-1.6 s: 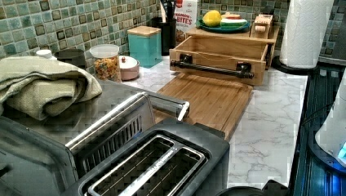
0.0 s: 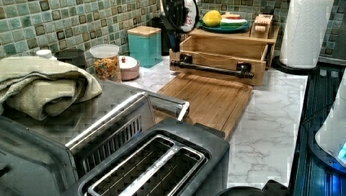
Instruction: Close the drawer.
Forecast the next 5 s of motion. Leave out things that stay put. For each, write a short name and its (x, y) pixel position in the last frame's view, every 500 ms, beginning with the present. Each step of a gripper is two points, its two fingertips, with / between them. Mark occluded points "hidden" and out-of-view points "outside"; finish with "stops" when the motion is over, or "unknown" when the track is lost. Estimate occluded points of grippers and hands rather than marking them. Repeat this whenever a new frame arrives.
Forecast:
wooden drawer with black handle: (218, 60) (218, 60) (218, 60) (218, 60) (218, 60) (219, 60) (221, 57) (225, 54) (228, 52) stops
black robot gripper: (175, 53)/(177, 51) (188, 69)/(190, 67) (195, 80)/(197, 78) (195, 82)/(196, 81) (205, 86)/(207, 84) (207, 79)/(209, 77) (210, 73)/(212, 71) (215, 67)/(217, 65) (220, 60)/(221, 59) stops

